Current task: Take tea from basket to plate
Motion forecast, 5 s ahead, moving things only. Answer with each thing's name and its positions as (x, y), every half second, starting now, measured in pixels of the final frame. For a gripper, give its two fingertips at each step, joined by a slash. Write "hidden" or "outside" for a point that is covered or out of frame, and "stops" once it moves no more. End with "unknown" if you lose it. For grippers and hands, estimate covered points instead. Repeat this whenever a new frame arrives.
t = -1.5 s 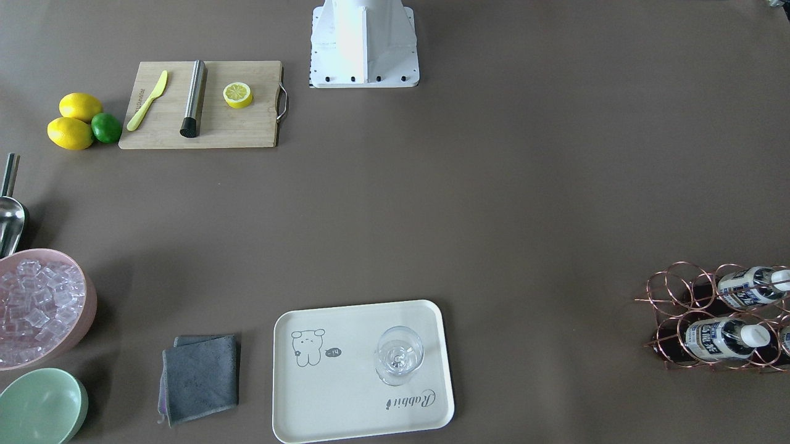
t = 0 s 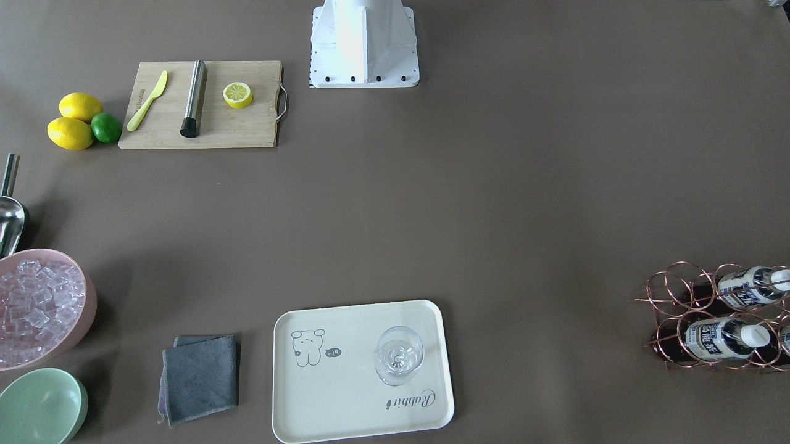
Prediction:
copper wire basket: (733, 316) (733, 316) (733, 316) (733, 315) (737, 297) (742, 278) (726, 253) (670, 213) (614, 173) (556, 154) (498, 164)
tea bottle with white cap: (712, 338) (712, 338) (712, 338) (712, 338) (722, 321) (732, 305) (716, 281) (647, 240) (578, 199) (511, 179) (453, 186)
tea bottle with white cap: (743, 289) (743, 289) (743, 289) (743, 288) (750, 269) (757, 249) (743, 223) (682, 184) (622, 144) (560, 125) (497, 135)
tea bottle with white cap: (785, 343) (785, 343) (785, 343) (785, 343) hidden hidden hidden hidden hidden (614, 180) (554, 182)
robot's left gripper: outside outside outside outside outside outside outside outside (762, 95)/(750, 82) (635, 89)/(627, 77) (542, 87)/(536, 75)
robot's right gripper: outside outside outside outside outside outside outside outside outside outside (65, 222)/(1, 246)

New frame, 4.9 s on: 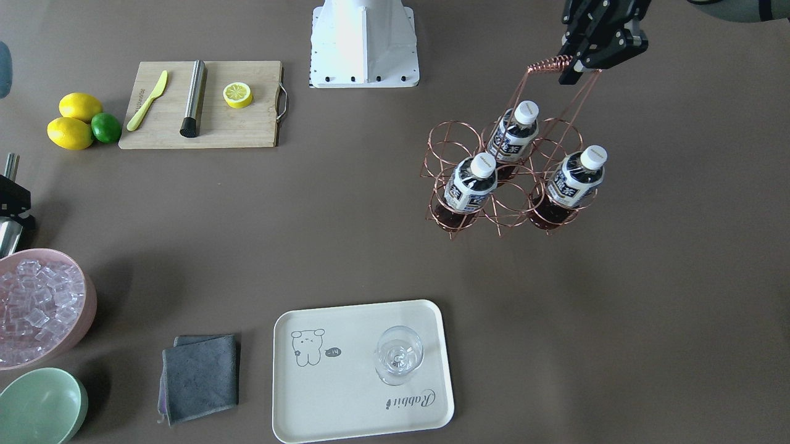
copper wire basket: (511, 169) (461, 150) (435, 159) (412, 171) (399, 163) stops
tea bottle with white cap: (465, 191) (416, 173) (391, 181) (367, 192) (357, 181) stops
tea bottle with white cap: (510, 139) (460, 122) (433, 133) (410, 146) (396, 135) stops
tea bottle with white cap: (568, 187) (513, 167) (486, 176) (462, 187) (447, 173) (444, 167) (445, 169) stops
robot's left gripper: (563, 88)/(558, 75) (492, 86)/(488, 74) (457, 95)/(453, 84) (430, 105)/(427, 95) (407, 108)/(404, 98) (401, 112)/(398, 102) (406, 109)/(403, 100) (411, 108)/(408, 98) stops
robot's right gripper: (31, 225)/outside (136, 207)/(80, 240) (158, 187)/(114, 228) (233, 177)/(194, 222) (288, 163)/(253, 209) (305, 164)/(272, 209) (337, 149)/(306, 192) (355, 133)/(323, 175) (371, 133)/(341, 171) (380, 151)/(354, 182) (375, 167)/(364, 180)

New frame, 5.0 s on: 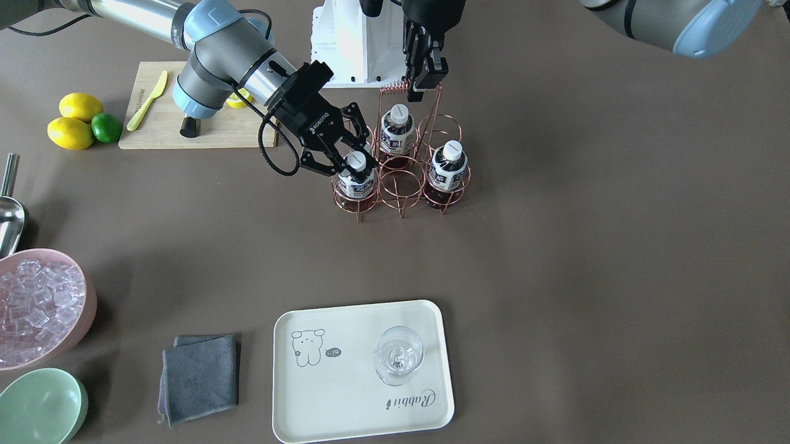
copper wire basket: (400, 160) (399, 160) (400, 163) (403, 171) (423, 180) (499, 200) (576, 219) (641, 245) (695, 277) (748, 309) (764, 320)
tea bottle with white cap: (357, 180) (354, 161) (337, 170) (295, 226) (265, 277) (281, 307) (296, 337) (304, 354) (304, 359) (305, 364) (303, 367)
tea bottle with white cap: (395, 136) (394, 136) (395, 140) (400, 147) (420, 156) (499, 173) (577, 189) (645, 214) (703, 248) (760, 282) (777, 294)
tea bottle with white cap: (447, 173) (447, 173) (449, 177) (454, 185) (476, 195) (560, 214) (644, 234) hidden hidden hidden hidden
robot's left gripper: (412, 106)/(409, 97) (413, 107)/(410, 97) (413, 107)/(410, 97) (418, 107)/(415, 97) (439, 110)/(434, 99) (506, 121)/(499, 110) (655, 146)/(644, 134) outside/(781, 167) outside outside outside
robot's right gripper: (375, 167)/(364, 180) (373, 146)/(360, 161) (371, 129)/(355, 146) (317, 171)/(297, 190) (276, 278)/(253, 297) (306, 330)/(283, 348) (318, 339)/(298, 354) (314, 358)/(293, 372) (313, 362)/(292, 376) (316, 363)/(294, 377) (330, 348)/(284, 379)

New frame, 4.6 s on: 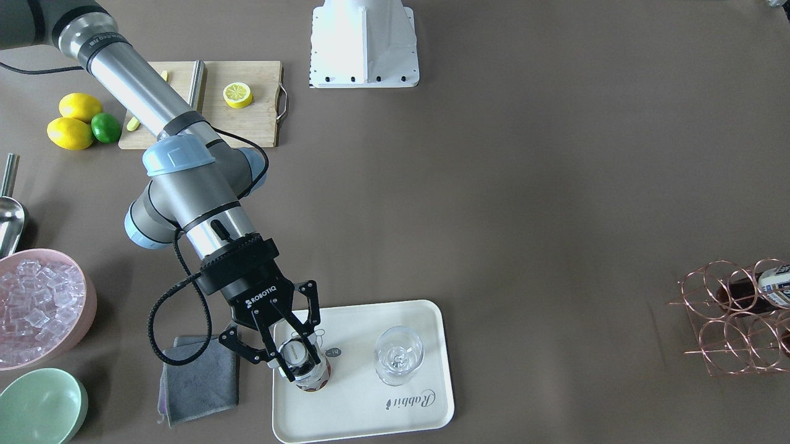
robot's right gripper: (317, 363)/(294, 378) (333, 343)/(280, 379) (333, 343)/(274, 384) (306, 325)/(236, 372) (181, 273)/(103, 303) (60, 234)/outside outside outside outside outside outside

